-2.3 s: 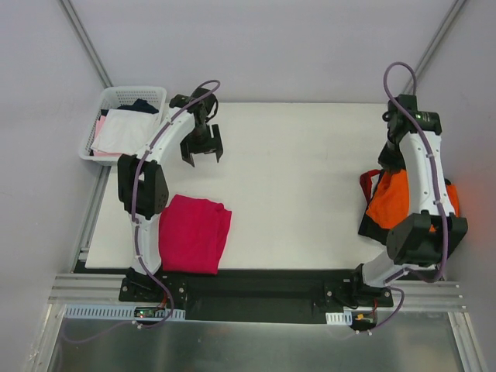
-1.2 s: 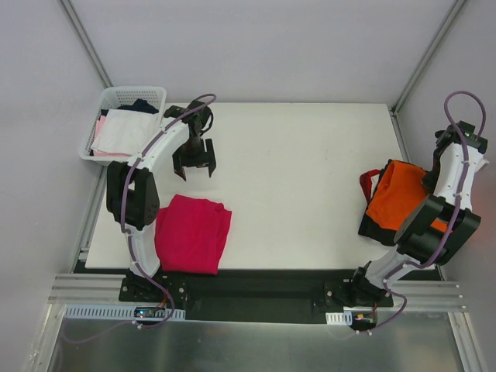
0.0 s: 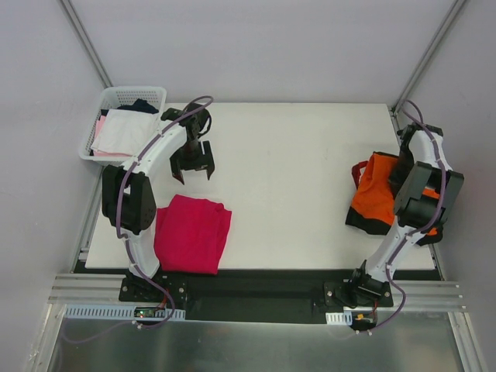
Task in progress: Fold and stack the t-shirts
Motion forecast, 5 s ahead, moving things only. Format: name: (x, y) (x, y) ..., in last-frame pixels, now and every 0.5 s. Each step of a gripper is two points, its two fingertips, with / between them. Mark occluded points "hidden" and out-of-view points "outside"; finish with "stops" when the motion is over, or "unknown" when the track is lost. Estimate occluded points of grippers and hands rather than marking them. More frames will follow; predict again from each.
folded magenta t-shirt: (191, 233) (191, 233) (191, 233) (191, 233) (191, 233) (191, 233) (192, 233) (193, 234) (210, 213) (226, 187) (224, 183)
stack of orange, black and red shirts: (394, 197) (361, 181) (342, 178) stops
robot's left gripper: (184, 182)/(207, 178) (187, 183)/(210, 179) (188, 184)/(211, 181) (188, 183)/(216, 179) (185, 185)/(208, 181) (184, 221)/(187, 221) (189, 231)/(190, 231) (200, 226)/(200, 226) (218, 205)/(218, 204) (234, 177)/(235, 177) (226, 168)/(249, 160)
robot's right gripper: (396, 201)/(396, 201) (360, 185)/(360, 185) (337, 185)/(337, 185) (321, 180)/(344, 190) (321, 167)/(344, 178) (318, 175)/(318, 175) (313, 182)/(313, 182) (321, 184)/(321, 184) (323, 185)/(323, 185) (327, 194)/(327, 194) (313, 195)/(331, 201)

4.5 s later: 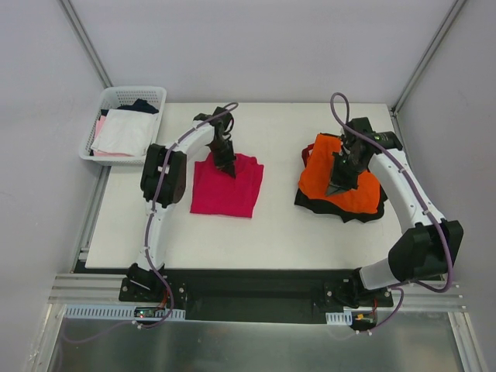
folded magenta t-shirt: (227, 185) (223, 183) (223, 183) (223, 183) (223, 183) (223, 183) (223, 183) (227, 188) (231, 195) stops
robot's left gripper: (235, 176)/(235, 176) (225, 166)/(249, 159) (207, 180)/(230, 174) (178, 191)/(199, 180) (176, 193)/(194, 179) (185, 181)/(200, 167) (189, 180)/(204, 166) (204, 187)/(215, 176) (207, 200)/(218, 187) (207, 200)/(219, 185) (205, 188)/(218, 173)
robot's right gripper: (327, 194)/(327, 194) (311, 194)/(331, 201) (267, 183)/(287, 187) (253, 175)/(272, 181) (253, 169)/(270, 179) (250, 173)/(267, 183) (238, 174)/(253, 186) (236, 174)/(250, 186) (235, 177)/(249, 189) (237, 183)/(251, 194) (242, 188)/(258, 198)

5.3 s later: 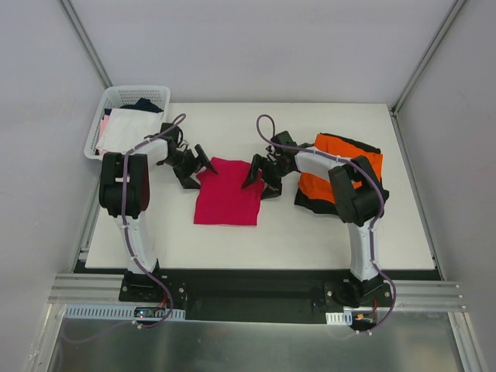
folded magenta t-shirt: (229, 193) (229, 193) (229, 193) (228, 193) (227, 193) (227, 194) (232, 188) (245, 172) (264, 164) (289, 170) (312, 174)
robot's left gripper: (201, 188)/(216, 174) (189, 194)/(207, 182) (194, 197)/(212, 186) (199, 198)/(213, 188) (210, 196)/(222, 187) (215, 195)/(217, 194) (220, 185)/(221, 184) (229, 174)/(230, 173) (247, 163)/(249, 162) (269, 170)/(271, 170) (293, 171)/(294, 171)
robot's right gripper: (242, 189)/(259, 199) (242, 189)/(259, 198) (242, 188)/(258, 198) (242, 189)/(258, 198) (236, 191)/(251, 200) (245, 199)/(246, 199) (249, 190)/(251, 191) (262, 176)/(263, 176) (282, 163)/(283, 164) (309, 172)/(310, 173) (332, 176)/(333, 177)

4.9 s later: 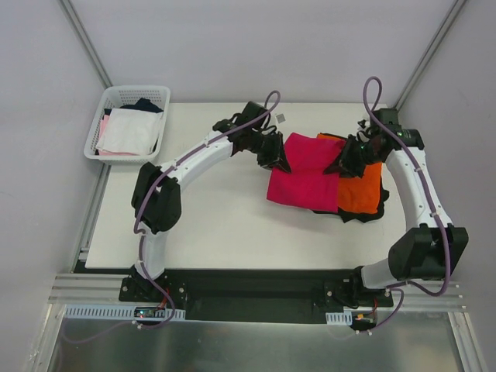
folded magenta t-shirt: (308, 173) (326, 178) (335, 177) (343, 176) (342, 175) (339, 177) (339, 177) (339, 177) (339, 176) (335, 174) (334, 171)
robot's left gripper: (288, 171)/(289, 171) (306, 176)/(307, 175) (319, 177)/(320, 177) (322, 174)/(323, 173) (319, 176)/(321, 175) (296, 174)/(315, 172) (294, 171)/(314, 169) (283, 160)/(305, 159) (261, 179)/(284, 179) (248, 186)/(273, 187) (238, 184)/(264, 187)
robot's right gripper: (327, 174)/(328, 175) (347, 179)/(348, 181) (361, 184)/(362, 185) (365, 178)/(366, 179) (363, 179)/(363, 180) (367, 167)/(383, 187) (373, 158)/(390, 177) (376, 153)/(382, 161) (342, 172)/(342, 172) (331, 158)/(331, 158) (330, 156)/(330, 156)

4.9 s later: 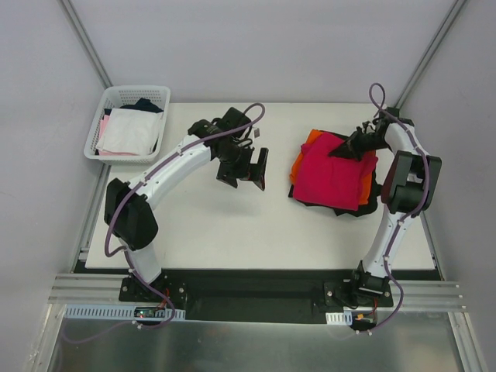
folded magenta t-shirt: (333, 172) (337, 165) (343, 164) (343, 164) (343, 165) (343, 166) (347, 167) (358, 171) (369, 175) (376, 177) (373, 175)
stack of orange, black and red shirts: (336, 173) (339, 167) (343, 165) (343, 165) (343, 165) (343, 165) (345, 166) (354, 168) (363, 171) (369, 173) (368, 172)
robot's left gripper: (238, 185)/(264, 188) (238, 183)/(265, 186) (241, 180)/(267, 182) (246, 179)/(272, 179) (248, 179)/(273, 179) (248, 179)/(273, 180) (244, 180)/(269, 181) stops
robot's right gripper: (329, 156)/(329, 156) (338, 150)/(338, 150) (344, 147)/(344, 147) (353, 124)/(353, 124) (324, 170)/(324, 170) (321, 178)/(321, 178) (332, 183)/(332, 183) (345, 188)/(345, 188) (360, 192)/(360, 192) (381, 201)/(381, 201) (374, 184)/(374, 184)

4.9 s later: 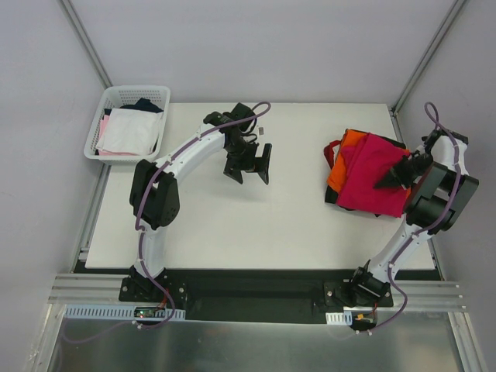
folded magenta t-shirt: (374, 176) (367, 168) (363, 165) (360, 163) (360, 163) (360, 163) (360, 163) (358, 163) (358, 166) (380, 186) (395, 205)
stack of orange, black and red shirts: (368, 173) (364, 168) (359, 164) (357, 162) (357, 162) (357, 162) (357, 162) (355, 163) (356, 165) (377, 184) (391, 202)
robot's left gripper: (244, 182)/(268, 182) (244, 182)/(268, 182) (241, 187)/(266, 187) stops
robot's right gripper: (375, 187)/(375, 187) (363, 167)/(363, 167) (357, 165)/(357, 165) (371, 175)/(371, 175) (368, 139)/(368, 139) (360, 156)/(360, 156) (347, 145)/(347, 145) (326, 154)/(326, 154) (325, 156)/(325, 156) (352, 172)/(352, 172) (364, 191)/(364, 191)

